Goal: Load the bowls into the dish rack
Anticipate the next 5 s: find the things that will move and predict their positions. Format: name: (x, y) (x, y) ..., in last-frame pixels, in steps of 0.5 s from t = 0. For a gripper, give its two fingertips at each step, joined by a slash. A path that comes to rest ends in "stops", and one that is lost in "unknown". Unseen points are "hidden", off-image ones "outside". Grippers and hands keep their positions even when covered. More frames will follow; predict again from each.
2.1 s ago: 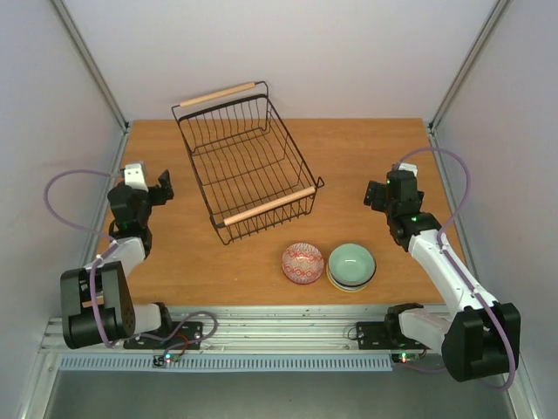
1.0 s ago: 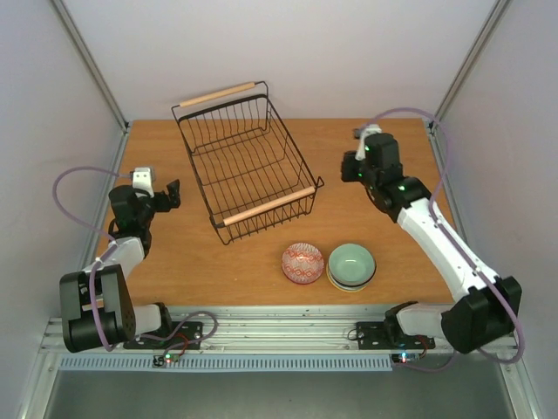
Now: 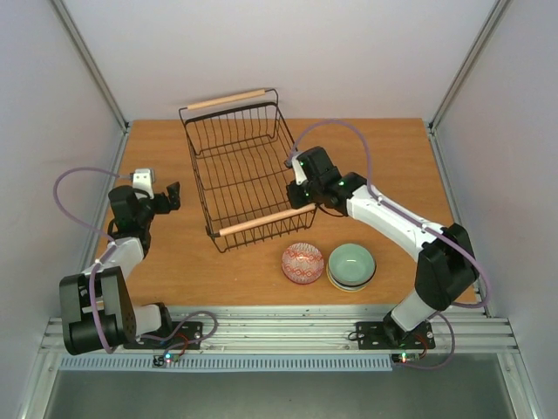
robot's left gripper: (148, 183)/(178, 183) (150, 180)/(180, 182) (152, 179)/(182, 183) (152, 182)/(182, 186) (150, 143)/(175, 153) (159, 151)/(182, 161) (159, 156)/(183, 165) (160, 158)/(184, 168) stops
robot's right gripper: (282, 183)/(282, 183) (299, 163)/(315, 150) (325, 219)/(334, 214) (332, 232)/(344, 226) (335, 246)/(349, 240) (311, 264)/(323, 254) (316, 271)/(327, 261) (325, 266)/(325, 266) (321, 261)/(321, 261) (310, 269)/(320, 259) (317, 271)/(322, 266)

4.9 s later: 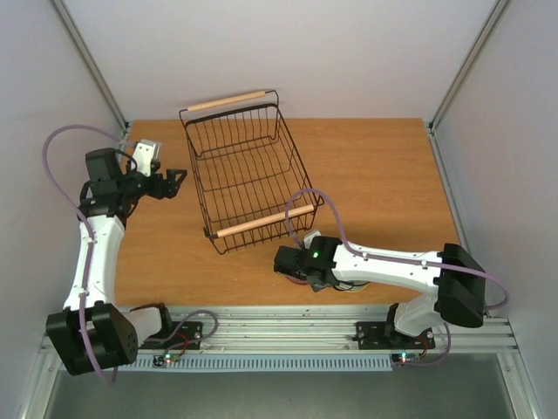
pale green bowl: (351, 264) (351, 259) (356, 249) (316, 203) (264, 191) (244, 193) (242, 200) (242, 201) (235, 190) (228, 180) (223, 176)
robot's left gripper: (160, 162)/(185, 171) (160, 162)/(185, 172) (160, 162)/(185, 172) (169, 156)/(189, 164) (206, 154)/(223, 164) (230, 165)/(243, 177) (235, 184)/(237, 187) (232, 186)/(233, 187) (225, 176)/(226, 177) (218, 172)/(219, 172) (213, 167)/(214, 167)
robot's right gripper: (315, 272)/(322, 265) (321, 269)/(322, 268) (322, 260)/(323, 259) (293, 217)/(294, 216) (228, 205)/(229, 204) (215, 207)/(215, 206) (217, 215)/(217, 214) (217, 220)/(218, 211) (240, 188)/(255, 166) (253, 178)/(267, 163) (244, 187)/(259, 171)

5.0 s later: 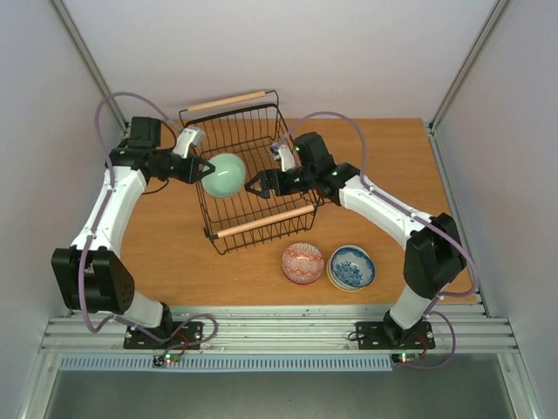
pale green bowl: (223, 175) (224, 177) (223, 173) (224, 175) (225, 176) (251, 157) (255, 158) hidden hidden (257, 160) (257, 160)
robot's left gripper: (214, 167)/(214, 167) (214, 170)/(215, 171) (214, 165)/(215, 166) (215, 169)/(215, 169) (210, 169)/(217, 172) (175, 161)/(200, 165) (178, 163)/(202, 168) (182, 165)/(205, 169) (182, 165)/(205, 170) (181, 162)/(208, 170) (205, 165)/(230, 181)
robot's right gripper: (244, 188)/(259, 171) (247, 172)/(247, 162) (246, 178)/(248, 167) (232, 184)/(234, 174) (227, 182)/(232, 174) (235, 157)/(252, 140) (246, 155)/(256, 135) (252, 159)/(254, 138) (243, 161)/(249, 134) (239, 137)/(259, 108) (288, 173)/(306, 159)

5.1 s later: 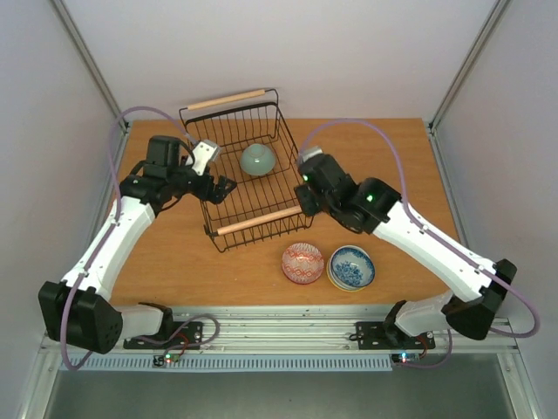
blue and white floral bowl: (351, 267) (351, 267) (351, 267) (351, 267) (351, 267) hidden (279, 209) (247, 206) (230, 210) (225, 209) (226, 197)
robot's left gripper: (210, 167)/(235, 183) (209, 169)/(235, 186) (209, 170)/(234, 186) (210, 170)/(235, 186) (210, 170)/(235, 186) (211, 170)/(236, 186) (212, 158)/(236, 176) (220, 150)/(239, 171) (215, 174)/(228, 201) (217, 196)/(217, 196) (212, 179)/(212, 180)
robot's right gripper: (293, 187)/(309, 173) (318, 246)/(327, 240) (318, 269)/(325, 263) (322, 277)/(329, 272) (325, 277)/(325, 277) (320, 254)/(321, 254) (249, 228)/(249, 228) (221, 232)/(221, 231) (211, 234)/(211, 233) (200, 232)/(200, 231) (221, 225)/(227, 202)

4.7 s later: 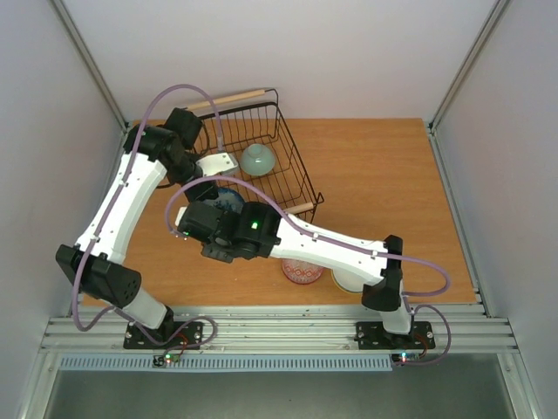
blue and white floral bowl: (224, 208) (228, 189) (230, 179) (229, 176) (229, 177) (229, 179) (230, 162) (231, 155) (229, 158) (228, 154) (220, 155)
robot's left gripper: (216, 194)/(216, 195) (210, 166)/(211, 167) (227, 171)/(228, 171) (223, 168)/(223, 168) (224, 170)/(224, 170) (222, 170)/(223, 171) (203, 162)/(223, 176) (179, 160)/(207, 179) (169, 166)/(199, 184) (172, 169)/(201, 186) (173, 170)/(202, 187)
robot's right gripper: (201, 235)/(202, 226) (242, 199)/(256, 175) (234, 200)/(249, 175) (231, 199)/(243, 174) (231, 199)/(246, 173) (228, 192)/(237, 175) (218, 176)/(230, 153) (229, 166)/(234, 143) (225, 161)/(225, 140) (229, 155)/(228, 134) (229, 159)/(227, 133)

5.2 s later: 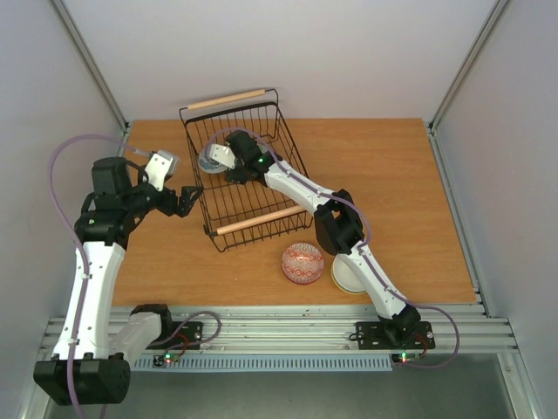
robot's left gripper: (173, 170)/(202, 188) (177, 171)/(204, 190) (184, 175)/(209, 191) (187, 178)/(210, 193) (187, 179)/(211, 194) stops
robot's right gripper: (228, 165)/(227, 136) (221, 132)/(235, 99) (304, 163)/(320, 151) (306, 224)/(311, 220) (298, 235)/(303, 231) (303, 254)/(308, 250) (311, 259)/(316, 255) (308, 260)/(313, 256) (308, 257)/(310, 256) (314, 252)/(315, 251) (311, 230)/(311, 229)

